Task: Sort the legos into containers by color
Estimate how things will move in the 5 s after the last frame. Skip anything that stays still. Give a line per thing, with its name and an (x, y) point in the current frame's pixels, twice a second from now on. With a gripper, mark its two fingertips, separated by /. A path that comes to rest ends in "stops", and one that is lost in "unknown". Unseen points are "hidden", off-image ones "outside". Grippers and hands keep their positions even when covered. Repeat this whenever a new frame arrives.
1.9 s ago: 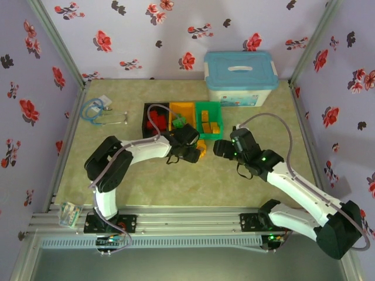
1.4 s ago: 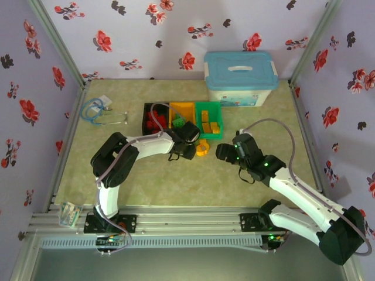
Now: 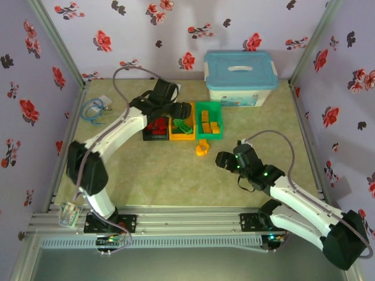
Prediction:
yellow rounded lego piece: (202, 150) (202, 150) (202, 150) (202, 150) hidden (206, 127) (205, 126) hidden hidden (204, 123) (204, 123)
robot's left gripper: (171, 107)/(187, 110) (160, 136)/(176, 140) (152, 161)/(167, 163) (149, 167)/(164, 168) (149, 168)/(164, 169) (152, 173)/(167, 175) (153, 172)/(167, 174) (151, 171)/(166, 173) (151, 170)/(164, 172) stops
robot's right gripper: (220, 157)/(234, 161) (207, 152)/(223, 155) (197, 147)/(213, 149) (198, 151)/(210, 151) (196, 153)/(207, 153) (195, 133)/(206, 133) (205, 120)/(216, 121) (193, 122)/(212, 121) (199, 145)/(212, 144) (198, 146)/(208, 146) (200, 144)/(207, 144)

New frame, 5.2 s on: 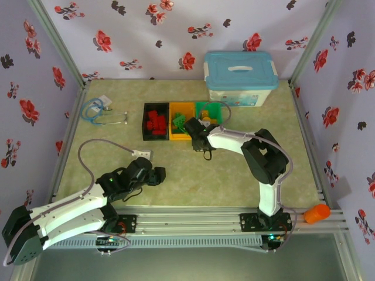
robot's left gripper: (149, 169)/(163, 170) (150, 169)/(163, 170) (150, 168)/(163, 169) (164, 164)/(175, 164) (182, 139)/(191, 137) (188, 135)/(197, 133) (187, 124)/(196, 121) (175, 118)/(186, 115) (137, 128)/(154, 127) (105, 138)/(129, 137) (99, 145)/(123, 143)
robot's right gripper: (201, 145)/(206, 145) (202, 129)/(208, 129) (202, 113)/(219, 113) (205, 128)/(224, 128) (215, 138)/(234, 141) (222, 140)/(241, 144) (224, 141)/(243, 145) (228, 142)/(249, 146) (240, 140)/(264, 142) (251, 147)/(275, 150) (255, 154)/(279, 157)

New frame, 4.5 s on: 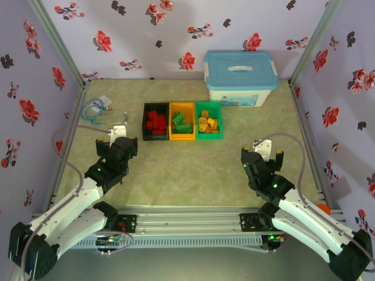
robot's left gripper: (105, 139)/(128, 137) (99, 145)/(123, 143) (95, 154)/(117, 151) (91, 156)/(113, 150) (90, 151)/(112, 146) (90, 146)/(111, 139) (87, 147)/(108, 138) (85, 148)/(105, 138) (93, 140)/(114, 134) (102, 132)/(123, 130) (100, 131)/(120, 128)
robot's right gripper: (252, 147)/(275, 150) (255, 153)/(279, 157) (261, 152)/(284, 157) (263, 149)/(286, 156) (268, 146)/(289, 154) (263, 138)/(284, 146) (258, 134)/(278, 140) (257, 133)/(278, 139) (255, 125)/(275, 130) (256, 127)/(276, 132) (258, 129)/(278, 135)

